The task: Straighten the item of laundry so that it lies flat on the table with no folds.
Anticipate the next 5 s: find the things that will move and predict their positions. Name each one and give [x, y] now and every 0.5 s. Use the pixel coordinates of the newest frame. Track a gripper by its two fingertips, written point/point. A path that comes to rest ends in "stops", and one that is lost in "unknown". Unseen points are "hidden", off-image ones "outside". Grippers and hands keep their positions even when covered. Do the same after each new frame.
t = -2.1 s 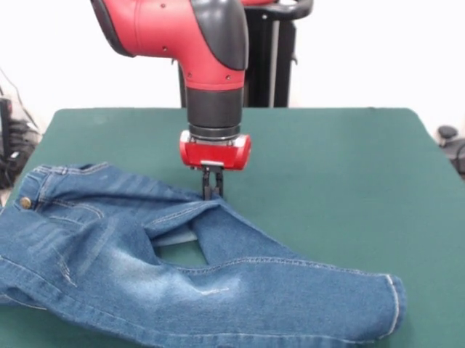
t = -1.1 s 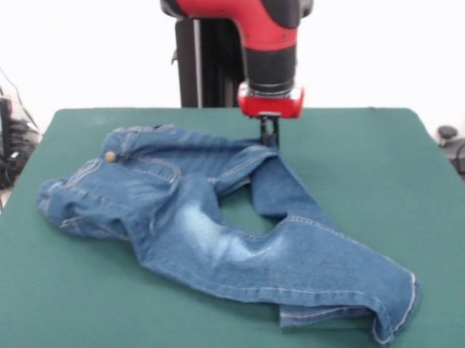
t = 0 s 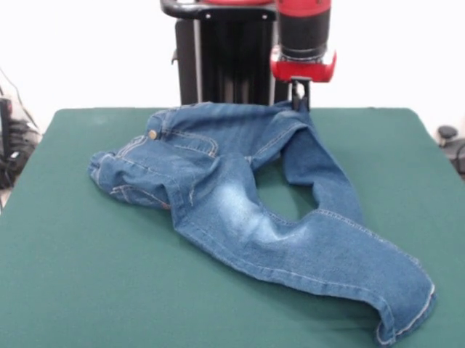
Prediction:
blue denim jeans: [266, 206] [276, 201] [294, 192] [315, 178] [320, 174] [323, 191] [325, 197] stops
gripper: [300, 114]/[300, 114] [305, 100]/[305, 100] [318, 74]/[318, 74] [337, 38]/[337, 38] [341, 28]/[341, 28] [348, 28]/[337, 28] [359, 28]/[335, 28] [374, 34]/[349, 33] [377, 65]/[351, 62] [359, 112]/[332, 105] [343, 148]/[316, 139]

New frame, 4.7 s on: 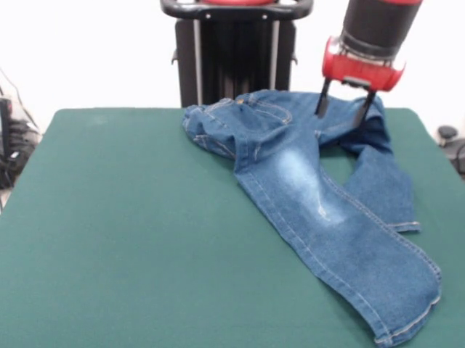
blue denim jeans: [325, 198] [325, 198] [325, 198] [326, 198] [326, 199] [327, 199] [326, 200] [320, 201] [303, 199] [291, 197] [288, 197]
gripper: [350, 126]/[323, 118] [345, 163]/[318, 155] [333, 194]/[308, 185] [330, 208]/[306, 200] [333, 207]/[312, 200] [320, 205]/[320, 205] [317, 210]/[317, 210] [290, 215]/[290, 215] [220, 220]/[220, 220] [202, 219]/[202, 219] [195, 216]/[195, 216]

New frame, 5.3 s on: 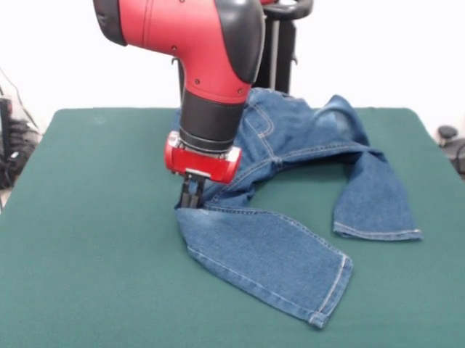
blue denim jeans: [285, 196] [280, 197] [280, 197] [283, 198] [285, 199] [285, 199] [285, 199] [285, 199] [285, 201] [284, 202] [281, 205]
gripper: [188, 214]/[188, 214] [199, 215]/[173, 208] [198, 215]/[172, 208] [208, 203]/[182, 196] [269, 183]/[242, 176] [300, 184]/[273, 178] [305, 204]/[276, 197] [294, 255]/[265, 247] [294, 286]/[265, 277] [294, 297]/[264, 287] [282, 334]/[282, 334]

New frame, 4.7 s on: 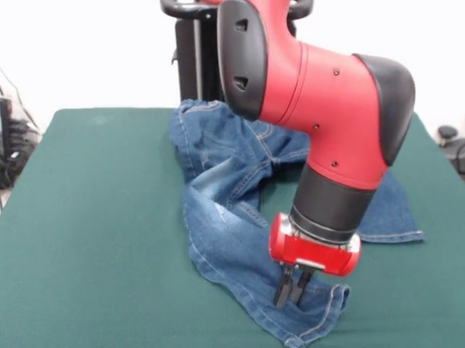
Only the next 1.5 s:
gripper: [290, 307]/[273, 302] [281, 341]/[281, 341] [279, 346]/[279, 346] [278, 346]/[278, 346]

